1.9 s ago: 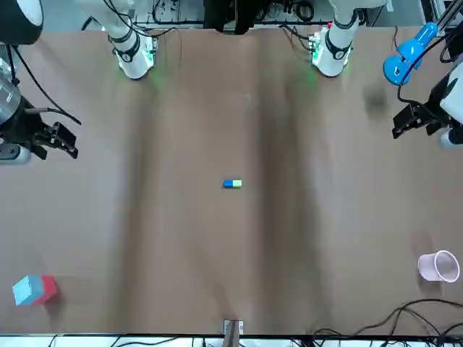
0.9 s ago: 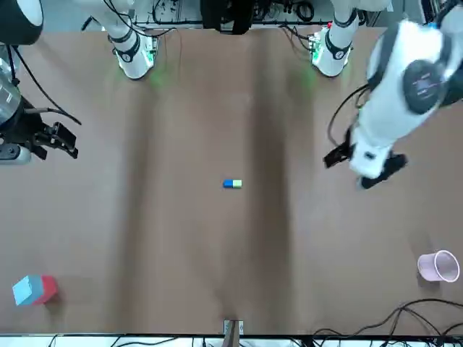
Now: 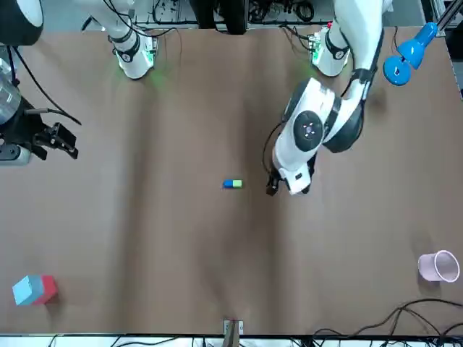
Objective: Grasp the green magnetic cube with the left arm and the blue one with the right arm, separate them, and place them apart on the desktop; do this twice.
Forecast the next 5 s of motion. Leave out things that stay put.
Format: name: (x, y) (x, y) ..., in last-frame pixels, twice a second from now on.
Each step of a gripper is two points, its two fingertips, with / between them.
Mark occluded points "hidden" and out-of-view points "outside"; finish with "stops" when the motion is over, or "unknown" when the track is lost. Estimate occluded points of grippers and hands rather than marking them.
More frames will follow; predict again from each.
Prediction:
left gripper: (44, 158)/(76, 158) (57, 156)/(88, 155) (84, 150)/(113, 149) (116, 163)/(141, 163) (145, 176)/(165, 173) (170, 188)/(180, 177) (195, 200)/(195, 181) (208, 199)/(210, 176) (221, 197)/(223, 172) (228, 192)/(229, 173) (229, 187)/(229, 176)
right gripper: (270, 194)/(277, 176) (261, 198)/(265, 178) (258, 198)/(260, 179) (248, 196)/(249, 177) (242, 194)/(243, 176) (241, 192)/(241, 177) (240, 190)/(240, 178) (240, 188)/(240, 179) stops

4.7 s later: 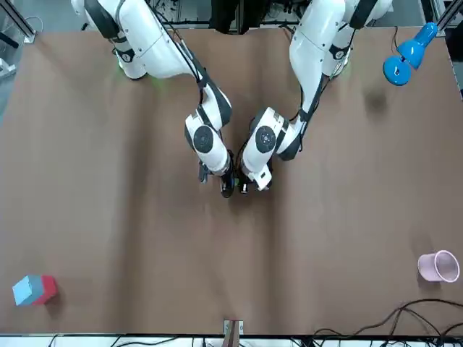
small green magnetic cube: (240, 182) hidden hidden hidden (270, 218) (286, 235) (292, 248) hidden (288, 260) stops
right gripper: (240, 186)/(240, 179) (240, 186)/(240, 179) (240, 186)/(240, 179) (247, 194)/(247, 186) (263, 213)/(264, 206) (286, 238)/(288, 231) (290, 254)/(291, 244) (277, 257)/(275, 236) (252, 217)/(253, 198) (239, 195)/(239, 176) (236, 188)/(236, 176)

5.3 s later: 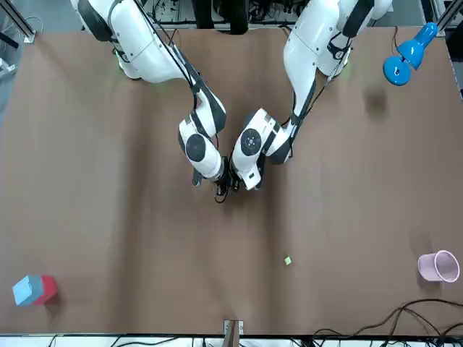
left gripper: (226, 184)/(226, 176) (225, 184)/(225, 177) (225, 185)/(225, 178) (224, 186)/(224, 179) (218, 189)/(218, 177) (205, 193)/(203, 175) (195, 198)/(193, 173) (189, 201)/(190, 172) (189, 200)/(192, 172) (192, 200)/(195, 172) (198, 198)/(200, 171)
right gripper: (234, 184)/(234, 176) (236, 184)/(236, 177) (238, 185)/(238, 178) (246, 185)/(246, 178) (258, 164)/(258, 157) (264, 114)/(262, 108) (269, 89)/(265, 80) (275, 115)/(271, 99) (282, 183)/(286, 164) (255, 200)/(257, 180) (230, 196)/(231, 177)

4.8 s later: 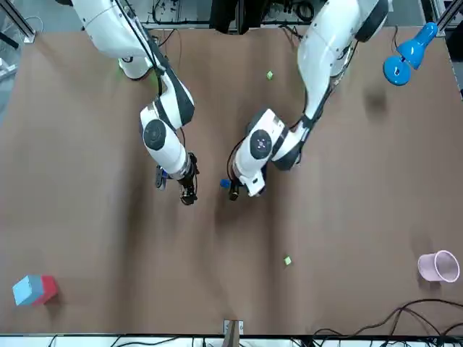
small blue magnetic cube: (223, 183) (223, 183) (223, 183) (223, 183) (223, 183) (225, 184) (222, 180) (221, 180) hidden hidden (211, 178)
left gripper: (195, 199)/(198, 172) (202, 197)/(204, 171) (211, 193)/(214, 169) (213, 193)/(217, 169) (213, 193)/(217, 169) (213, 193)/(217, 169) (218, 190)/(221, 167) (221, 189)/(223, 171) (221, 184)/(222, 175) (217, 184)/(218, 177) (211, 181)/(211, 174)
right gripper: (231, 198)/(233, 178) (227, 194)/(227, 176) (228, 191)/(228, 177) (228, 189)/(228, 179) (228, 187)/(228, 180) (229, 188)/(229, 181) (226, 184)/(226, 176) stops

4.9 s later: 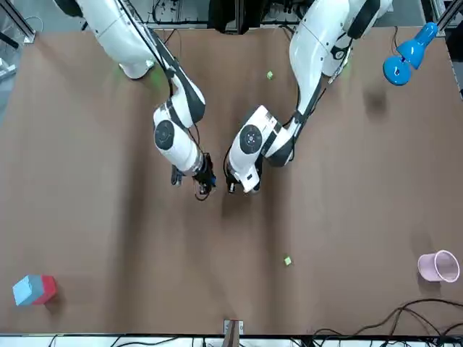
small blue magnetic cube: (213, 181) (203, 168) hidden hidden hidden hidden hidden hidden hidden hidden hidden
left gripper: (213, 184)/(214, 177) (202, 165)/(202, 158) (199, 130)/(200, 124) (203, 105)/(208, 102) (201, 104)/(208, 101) (199, 102)/(207, 100) (197, 103)/(209, 102) (195, 109)/(213, 108) (198, 134)/(216, 132) (208, 149)/(225, 147) (212, 159)/(226, 156)
right gripper: (228, 184)/(228, 176) (225, 176)/(225, 169) (218, 167)/(218, 157) (228, 182)/(228, 161) (262, 187)/(271, 169) (296, 193)/(313, 177) (331, 186)/(356, 175) (366, 162)/(399, 155) (364, 132)/(398, 129) (377, 130)/(411, 127) (376, 135)/(410, 131)

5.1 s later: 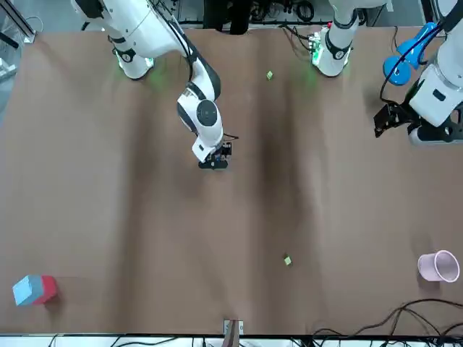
left gripper: (213, 160)/(226, 158) (215, 161)/(221, 160) (213, 165)/(220, 163) (206, 184)/(213, 183) (202, 206)/(209, 205) (202, 231)/(209, 230) (200, 249)/(207, 247) (199, 255)/(208, 254) (193, 254)/(207, 252) (181, 250)/(201, 249) (121, 201)/(147, 202)
right gripper: (376, 136)/(409, 132) (376, 137)/(409, 134) (378, 138)/(411, 135) (379, 140)/(413, 137) (380, 142)/(414, 139) (380, 143)/(413, 140) (378, 145)/(411, 142) (375, 146)/(408, 143) stops

